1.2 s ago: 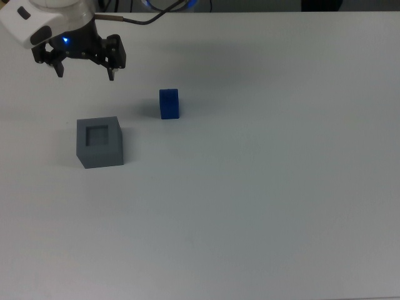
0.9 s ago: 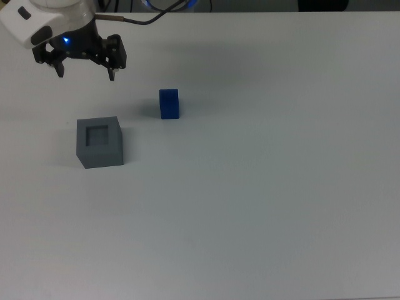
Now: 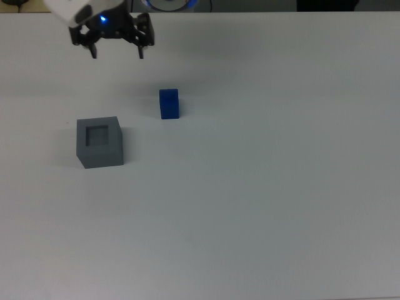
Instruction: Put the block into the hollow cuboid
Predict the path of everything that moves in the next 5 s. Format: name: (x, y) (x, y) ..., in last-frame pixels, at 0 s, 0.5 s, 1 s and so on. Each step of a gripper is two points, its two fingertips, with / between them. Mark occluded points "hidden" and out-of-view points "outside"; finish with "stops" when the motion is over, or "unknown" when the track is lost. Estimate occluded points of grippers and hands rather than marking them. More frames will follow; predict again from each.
blue block: (169, 104) (169, 104) (169, 104) (169, 105) (162, 111) (109, 112) (96, 123) (93, 126) (91, 127) (92, 127) (93, 132)
gripper: (97, 55)/(139, 55) (134, 77)/(171, 73) (154, 89)/(189, 84) (160, 96)/(182, 92) (154, 101)/(174, 99) (96, 101)/(119, 100) (85, 114)/(108, 112) (82, 116)/(105, 114) (80, 116)/(103, 114) (80, 118)/(104, 115) (65, 116)/(107, 113)

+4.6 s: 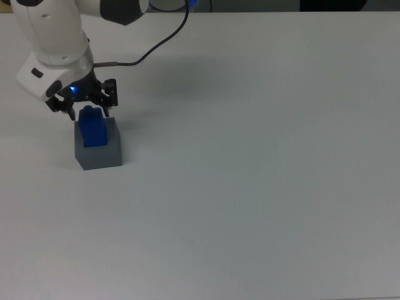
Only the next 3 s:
gripper: (76, 118)/(107, 114) (64, 114)/(107, 110) (59, 77)/(105, 74) (55, 70)/(101, 70) (60, 71)/(106, 71) stops

